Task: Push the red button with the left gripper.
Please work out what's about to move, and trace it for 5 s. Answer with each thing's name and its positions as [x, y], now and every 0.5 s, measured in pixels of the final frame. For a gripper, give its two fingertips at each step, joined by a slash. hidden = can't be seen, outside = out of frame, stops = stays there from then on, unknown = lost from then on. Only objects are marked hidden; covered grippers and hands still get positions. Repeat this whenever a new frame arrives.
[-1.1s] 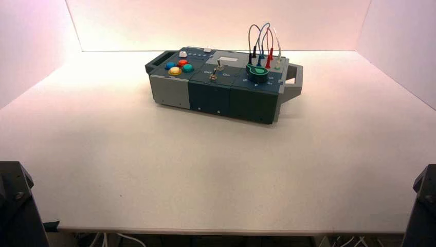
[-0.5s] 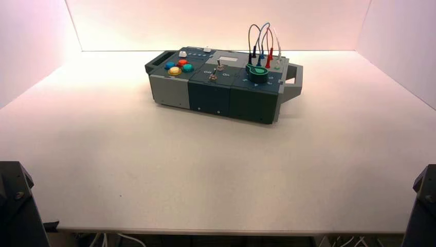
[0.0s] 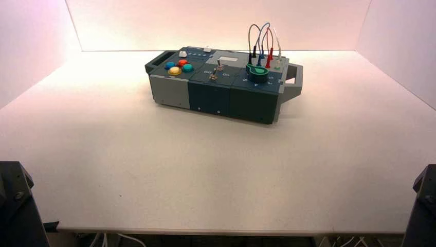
robot's left gripper: outside outside outside outside [164, 22]/[164, 22] [178, 40]/[178, 40] [180, 54]/[180, 54] [182, 57]/[182, 57] [181, 35]/[181, 35] [176, 41]/[176, 41] unknown
robot's right gripper: outside [349, 5]/[350, 5] [347, 10]/[347, 10] [347, 11]/[347, 11] [347, 12]/[347, 12] [346, 13]/[347, 13] stops

